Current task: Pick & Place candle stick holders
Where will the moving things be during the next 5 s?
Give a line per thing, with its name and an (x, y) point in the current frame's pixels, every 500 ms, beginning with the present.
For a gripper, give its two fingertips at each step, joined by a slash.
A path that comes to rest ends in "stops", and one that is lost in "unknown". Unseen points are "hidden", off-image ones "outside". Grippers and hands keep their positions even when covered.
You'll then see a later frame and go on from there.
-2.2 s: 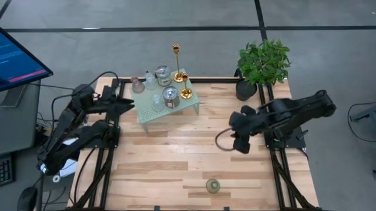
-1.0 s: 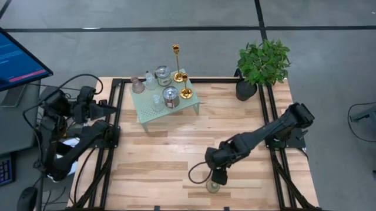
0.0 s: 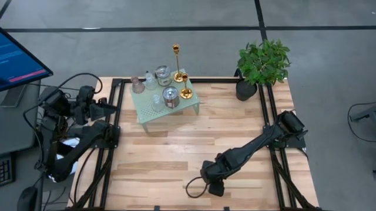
green glass candlestick holder: hidden hidden (208, 147) (207, 136) (207, 133) (208, 133) (208, 133) (206, 134) (203, 135) (200, 136) (199, 137)
left gripper: (117, 109)/(117, 107) (118, 106)/(118, 104) (121, 104)/(121, 103) (118, 86)/(119, 80) (135, 96)/(137, 88) (157, 114)/(160, 106) (179, 133)/(183, 123) (189, 137)/(193, 127) (195, 138)/(198, 127) (201, 139)/(203, 127) (203, 140)/(204, 128)
right gripper: (212, 188)/(213, 180) (212, 175)/(213, 167) (212, 153)/(212, 146) (210, 136)/(210, 129) (211, 133)/(211, 126) (211, 132)/(211, 125) (212, 131)/(212, 124) (210, 133)/(210, 126) (207, 135)/(207, 128) (204, 136)/(204, 129) (203, 136)/(203, 129)

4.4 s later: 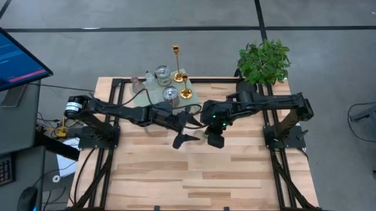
green glass candlestick holder: (200, 136) (199, 137) (198, 137) (198, 139) (198, 140) (198, 141) (199, 139) (195, 131) (170, 106) (147, 90) (138, 103)
left gripper: (200, 139)/(203, 127) (203, 140)/(204, 128) (204, 141)/(205, 129) (204, 142)/(205, 131) (204, 143)/(205, 134) (204, 144)/(205, 136) (206, 143)/(206, 134) (201, 133)/(200, 125) (175, 106)/(170, 100) (151, 87)/(143, 82) (141, 101)/(135, 95)
right gripper: (204, 136)/(204, 129) (203, 136)/(203, 129) (203, 137)/(203, 130) (202, 138)/(202, 131) (201, 140)/(201, 132) (201, 140)/(201, 132) (206, 136)/(205, 125) (216, 130)/(218, 121) (227, 124)/(228, 117) (238, 119)/(239, 114) (245, 117)/(246, 111)

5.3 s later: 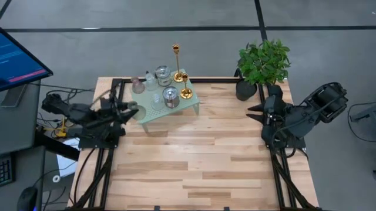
green glass candlestick holder: (137, 110) (141, 117) (146, 112) (143, 106) (141, 107) (143, 109) stops
left gripper: (139, 110)/(135, 104) (143, 117)/(139, 110) (149, 111)/(145, 105) (145, 104)/(142, 99) (144, 105)/(141, 99) (146, 107)/(143, 102) (146, 106)/(143, 101) (147, 105)/(143, 100) stops
right gripper: (246, 115)/(247, 109) (269, 101)/(269, 99) (266, 105)/(266, 104) (265, 108)/(265, 106) (265, 107)/(265, 106) (266, 106)/(266, 105) stops

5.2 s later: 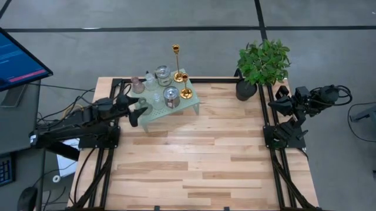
left gripper: (148, 107)/(140, 97) (141, 108)/(135, 99) (132, 104)/(128, 96) (133, 108)/(132, 104) (138, 113)/(137, 111) (143, 121)/(142, 119) (141, 135)/(140, 133) (145, 137)/(143, 135) (144, 138)/(143, 136) (145, 139)/(144, 137) (147, 141)/(146, 139)
right gripper: (267, 105)/(267, 104) (267, 104)/(267, 103) (261, 110)/(261, 108) (250, 123)/(250, 122) (246, 130)/(246, 129) (245, 130)/(246, 128) (241, 130)/(241, 128) (237, 134)/(238, 133) stops

